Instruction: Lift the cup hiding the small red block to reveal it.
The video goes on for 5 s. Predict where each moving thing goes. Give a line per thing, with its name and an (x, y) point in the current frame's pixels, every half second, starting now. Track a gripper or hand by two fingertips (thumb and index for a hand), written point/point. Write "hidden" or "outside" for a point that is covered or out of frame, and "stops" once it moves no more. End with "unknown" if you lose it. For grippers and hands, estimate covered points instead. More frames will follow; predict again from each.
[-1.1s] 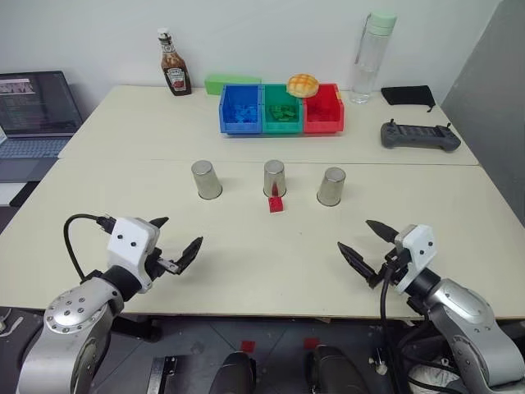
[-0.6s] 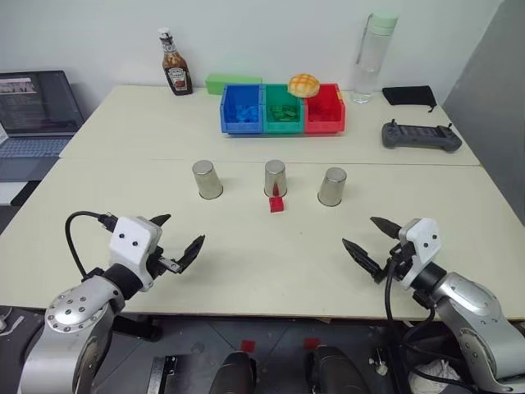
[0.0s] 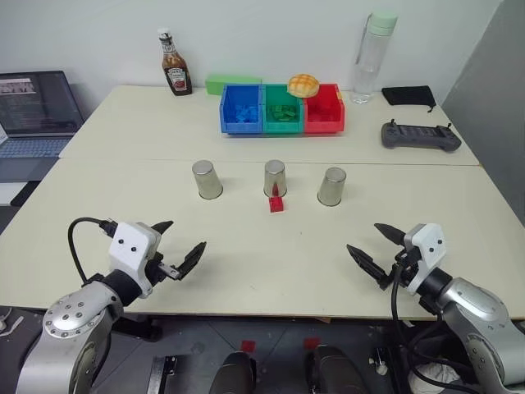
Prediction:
steel cup: (207, 180) (207, 180) (207, 180) (207, 180) (228, 187) (249, 183) (265, 181) stops
steel cup: (275, 178) (275, 178) (275, 182) (277, 197) (242, 163) (221, 171) (204, 178) stops
left gripper: (173, 222)/(206, 242) (184, 222)/(215, 245) (183, 222)/(213, 246) (181, 225)/(210, 249) (178, 226)/(208, 249) (172, 222)/(203, 244) (164, 211)/(196, 232) (158, 182)/(190, 198) (173, 174)/(201, 190) (182, 169)/(209, 181) (189, 165)/(215, 173)
right gripper: (374, 224)/(346, 245) (374, 224)/(346, 245) (373, 224)/(345, 246) (369, 225)/(342, 248) (367, 227)/(341, 250) (362, 221)/(336, 244) (353, 216)/(328, 240) (332, 216)/(312, 248) (326, 220)/(308, 254) (326, 215)/(307, 249) (326, 211)/(307, 245)
hand on the right: outside outside (311, 152)/(276, 136) (288, 199)/(260, 199) (250, 161)/(229, 156) outside outside outside outside outside outside

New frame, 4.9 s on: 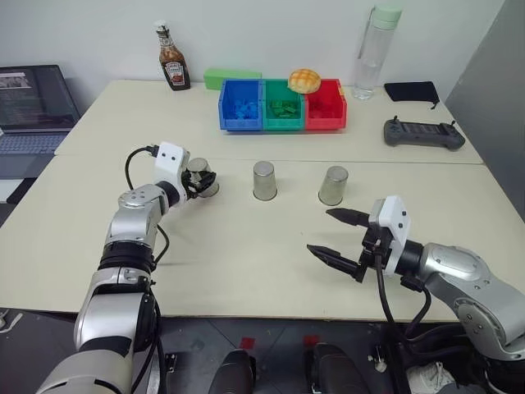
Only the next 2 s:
steel cup: (204, 178) (178, 168) (145, 155) (155, 183) (157, 188)
left gripper: (189, 164)/(216, 174) (164, 157)/(190, 163) (131, 146)/(159, 150) (142, 172)/(169, 177) (140, 171)/(174, 180)

